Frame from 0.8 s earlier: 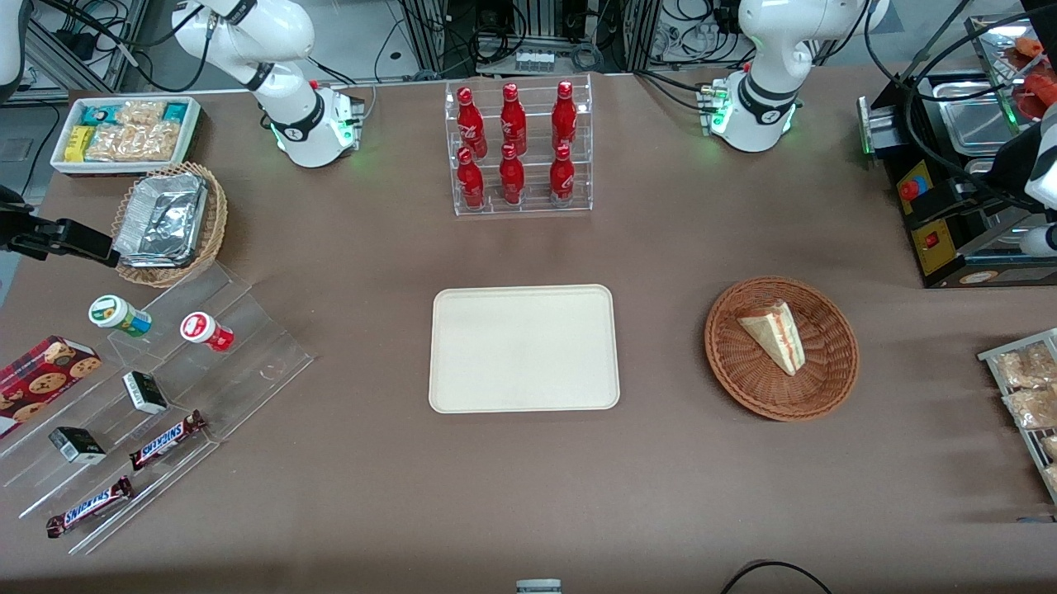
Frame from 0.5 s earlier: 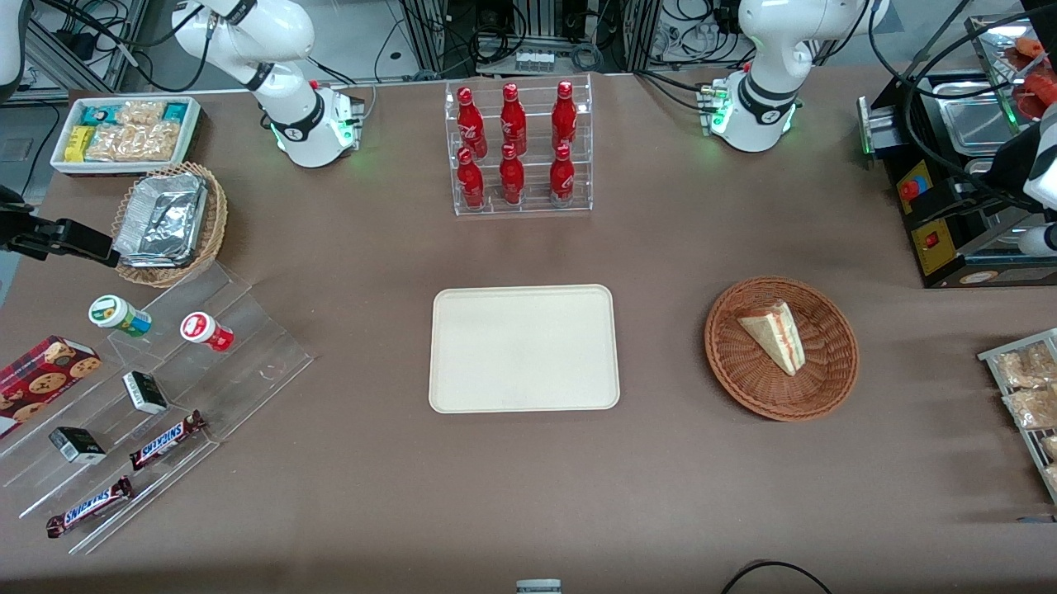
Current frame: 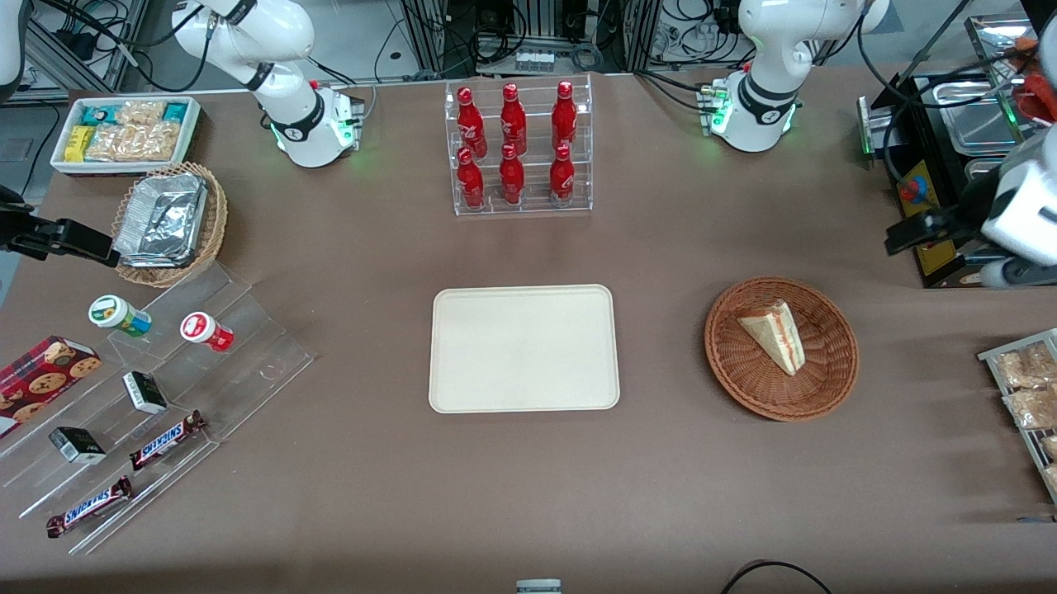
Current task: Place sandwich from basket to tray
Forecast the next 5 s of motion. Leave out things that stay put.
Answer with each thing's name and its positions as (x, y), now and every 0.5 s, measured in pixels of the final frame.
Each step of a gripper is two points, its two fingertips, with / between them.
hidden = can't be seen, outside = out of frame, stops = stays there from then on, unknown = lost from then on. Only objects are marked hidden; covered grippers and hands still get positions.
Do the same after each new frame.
triangular sandwich: (775, 335) (775, 335) (775, 335) (775, 335) (775, 335) (775, 335) (775, 335) (780, 340) (761, 346) (699, 345) (631, 341)
gripper: (890, 249)/(954, 237) (840, 302)/(891, 281) (799, 324)/(842, 301) (782, 321)/(823, 299) (768, 327)/(807, 306) (762, 331)/(799, 309) (763, 328)/(786, 311) (771, 324)/(778, 319) (768, 328)/(775, 324) (687, 315)/(694, 313) (608, 306)/(615, 306)

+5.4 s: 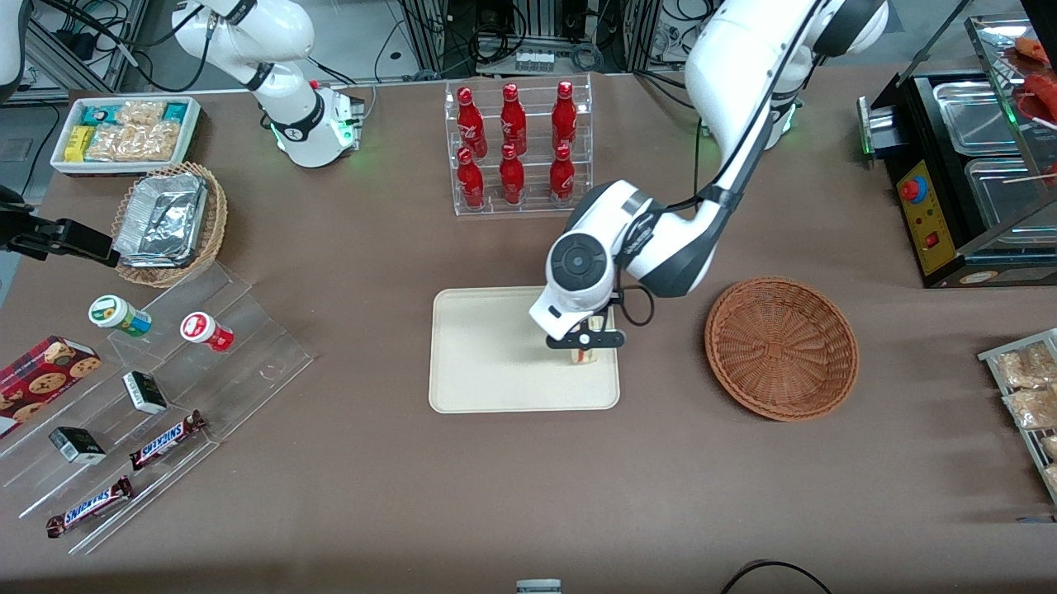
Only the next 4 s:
triangular sandwich: (581, 338) (568, 347) (560, 348) stops
gripper: (583, 305)/(590, 305) (569, 319)/(576, 319) (560, 324)/(567, 323) (559, 327)/(566, 327) (545, 331)/(579, 330) (552, 343)/(600, 339) (638, 366)/(691, 354) (754, 360)/(810, 346) (813, 280)/(877, 272)

